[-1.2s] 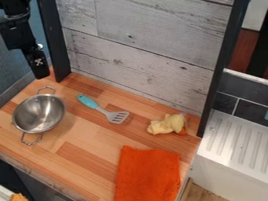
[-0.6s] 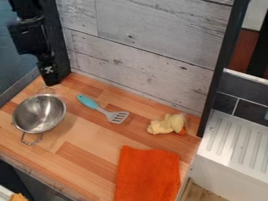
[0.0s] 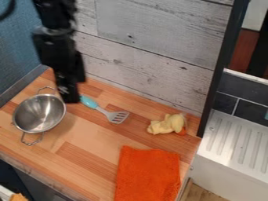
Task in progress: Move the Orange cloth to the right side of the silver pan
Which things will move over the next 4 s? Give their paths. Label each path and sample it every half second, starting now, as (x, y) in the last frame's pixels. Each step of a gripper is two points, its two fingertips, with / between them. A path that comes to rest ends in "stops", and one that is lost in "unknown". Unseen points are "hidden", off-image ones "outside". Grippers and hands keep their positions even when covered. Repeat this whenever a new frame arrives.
orange cloth: (147, 178) (147, 178) (147, 178) (147, 178) (134, 170) (115, 157) (95, 142) (79, 133) (79, 131)
silver pan: (39, 114) (39, 114) (39, 114) (39, 114) (39, 114) (39, 114) (39, 114) (31, 112) (28, 112)
gray spatula with teal handle: (104, 110) (104, 110) (104, 110) (104, 110) (104, 110) (104, 110) (99, 106) (87, 99) (85, 98)
black robot gripper: (72, 102)/(80, 81) (117, 139)/(126, 114) (141, 180)/(148, 153) (141, 195)/(144, 183) (124, 187)/(126, 178) (104, 170)/(106, 162) (86, 154)/(88, 146) (71, 145)/(73, 137) (74, 140)/(76, 130)

